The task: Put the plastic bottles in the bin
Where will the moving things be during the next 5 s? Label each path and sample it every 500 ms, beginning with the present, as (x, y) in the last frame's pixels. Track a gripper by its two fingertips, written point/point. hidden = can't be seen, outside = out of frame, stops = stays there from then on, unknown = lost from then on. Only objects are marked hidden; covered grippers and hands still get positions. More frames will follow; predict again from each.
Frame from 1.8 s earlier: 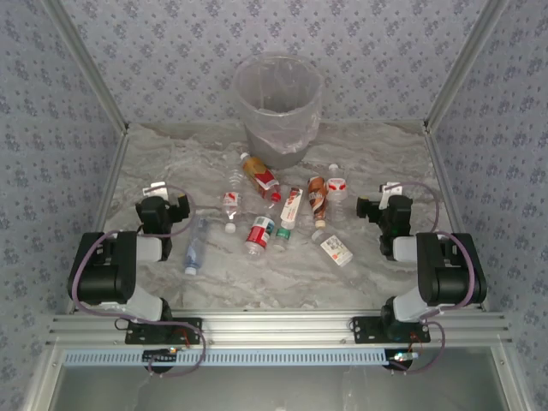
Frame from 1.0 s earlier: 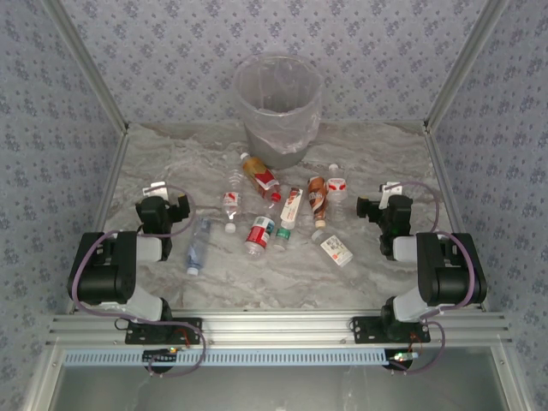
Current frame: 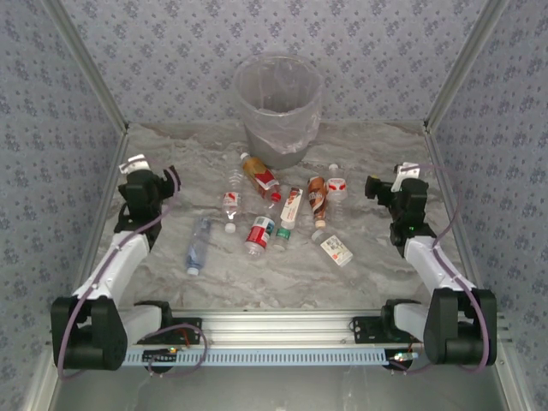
blue-tinted plastic bottle: (198, 245) (198, 245) (200, 245) (207, 246) (209, 242) (209, 223) (222, 172) (246, 112) (259, 68) (273, 75) (281, 88)
robot's left gripper: (134, 180)/(164, 167) (165, 218)/(195, 206) (187, 242)/(216, 234) (197, 247)/(220, 245) (204, 241)/(219, 240) (202, 229)/(215, 227) (218, 169)/(230, 166) (244, 106)/(255, 105) (257, 60)/(269, 60) (270, 69)/(282, 68) (277, 92)/(289, 91)
robot's right gripper: (374, 176)/(406, 180) (378, 177)/(407, 188) (377, 180)/(406, 190) (377, 182)/(406, 192) (373, 182)/(403, 191) (364, 180)/(393, 186) (348, 181)/(377, 181) (339, 192)/(369, 189) (343, 190)/(374, 188) (350, 195)/(382, 194) (350, 198)/(383, 198)

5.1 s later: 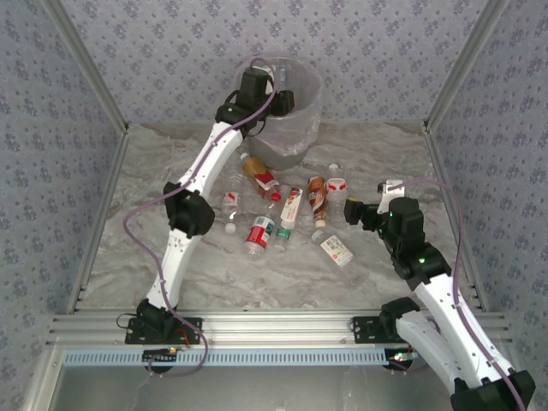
blue-tinted plastic bottle: (283, 92) (284, 96) (287, 108) (289, 116) stops
square clear bottle with cream label: (338, 253) (338, 253) (338, 253) (338, 253) (338, 253) (338, 253) (338, 253) (338, 253) (337, 253) (337, 249) (335, 231)
robot's left gripper: (276, 96)/(290, 95) (279, 98)/(297, 96) (279, 87)/(302, 82) (273, 83)/(300, 79) (259, 118)/(287, 118) (185, 169)/(216, 159) (176, 184)/(203, 168) (182, 184)/(209, 168) stops
robot's right gripper: (350, 199)/(383, 198) (351, 202)/(384, 202) (353, 205)/(385, 206) (349, 220)/(380, 225) (330, 242)/(359, 244) (320, 261)/(350, 258) (318, 258)/(347, 254) (322, 256)/(351, 254) (321, 256)/(342, 253) (324, 250)/(344, 247) (320, 221)/(341, 220)

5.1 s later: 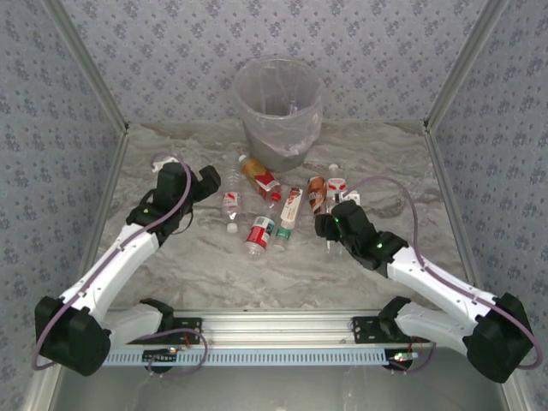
square clear bottle with cream label: (335, 229) (322, 175) (306, 120) (299, 79) (289, 69) (279, 86) (277, 100) hidden hidden hidden hidden
robot's left gripper: (182, 186)/(209, 170) (183, 189)/(209, 173) (183, 190)/(209, 174) (185, 191)/(211, 175) (185, 194)/(210, 178) (184, 196)/(209, 179) (184, 196)/(209, 179) (185, 198)/(211, 181) (186, 199)/(211, 183) (193, 203)/(218, 189) (205, 205)/(231, 193)
robot's right gripper: (320, 217)/(341, 217) (305, 167)/(324, 168) (293, 105)/(313, 104) (283, 70)/(302, 65) (273, 59)/(293, 53) (264, 81)/(282, 75) (261, 103)/(278, 96) (259, 107)/(282, 98) (266, 101)/(294, 90) (287, 116)/(317, 103) (320, 169)/(351, 164)

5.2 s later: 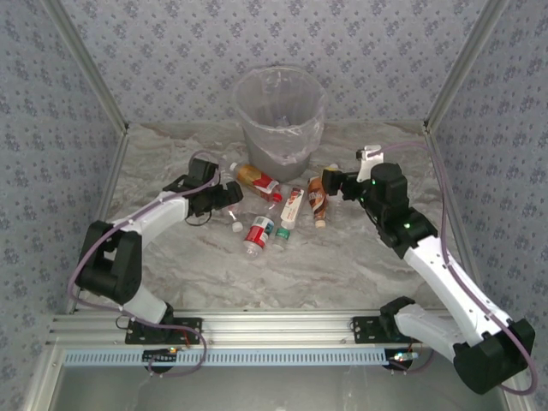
clear water bottle with red-white label: (230, 197) (229, 197) (227, 197) (227, 197) (226, 198) (223, 197) (219, 186) (214, 158) (221, 134) (238, 103) (258, 89)
robot's left gripper: (211, 202)/(237, 192) (213, 200)/(240, 193) (215, 197)/(241, 192) (216, 197)/(238, 193) (218, 197)/(236, 194) (217, 195)/(233, 192) (212, 180)/(228, 177) (206, 153)/(223, 150) (212, 122)/(229, 119) (234, 88)/(251, 87) (256, 72)/(273, 74)

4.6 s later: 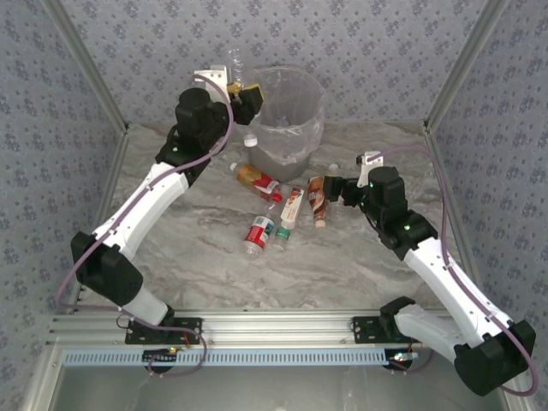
clear water bottle with red-white label: (242, 96) (262, 87) (267, 89) (268, 94) (271, 106) (275, 118) hidden hidden hidden hidden hidden
robot's left gripper: (237, 83)/(255, 84) (260, 71)/(277, 73) (268, 61)/(284, 65) (260, 83)/(276, 88) (259, 86)/(279, 94) (258, 85)/(285, 93) (255, 69)/(283, 76) (254, 101)/(282, 108) (225, 122)/(254, 123) (202, 141)/(230, 134) (192, 152)/(220, 144)
robot's right gripper: (328, 176)/(361, 174) (329, 178)/(361, 175) (332, 179)/(365, 176) (333, 179)/(366, 177) (333, 180)/(366, 178) (333, 180)/(366, 178) (331, 184)/(363, 182) (337, 189)/(370, 189) (345, 193)/(377, 195) (339, 202)/(369, 205) (330, 200)/(357, 205)

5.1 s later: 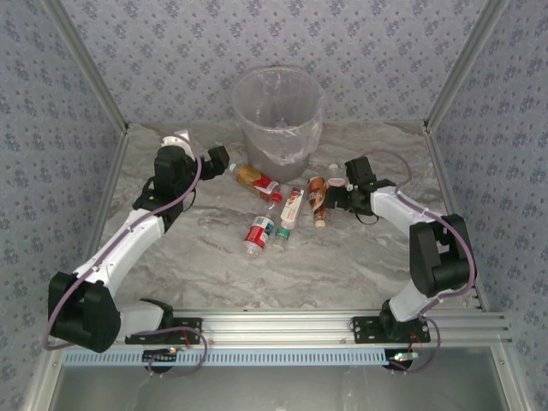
clear water bottle with red-white label: (337, 192) (337, 192) (338, 192) (338, 192) (342, 193) (346, 185) (349, 176) (348, 154) (329, 119) (305, 84) (292, 72)
robot's left gripper: (192, 154)/(220, 146) (189, 155)/(217, 147) (189, 156)/(217, 148) (188, 159)/(216, 150) (187, 160)/(215, 151) (187, 161)/(215, 152) (185, 167)/(213, 157) (181, 168)/(209, 157) (179, 171)/(206, 159) (178, 173)/(205, 162) (172, 176)/(198, 163)
robot's right gripper: (330, 200)/(356, 204) (330, 199)/(352, 202) (328, 197)/(350, 197) (329, 196)/(349, 196) (335, 197)/(352, 197) (338, 190)/(355, 191) (341, 174)/(358, 176) (338, 155)/(355, 157) (316, 120)/(333, 119) (288, 85)/(305, 82) (276, 71)/(293, 65)

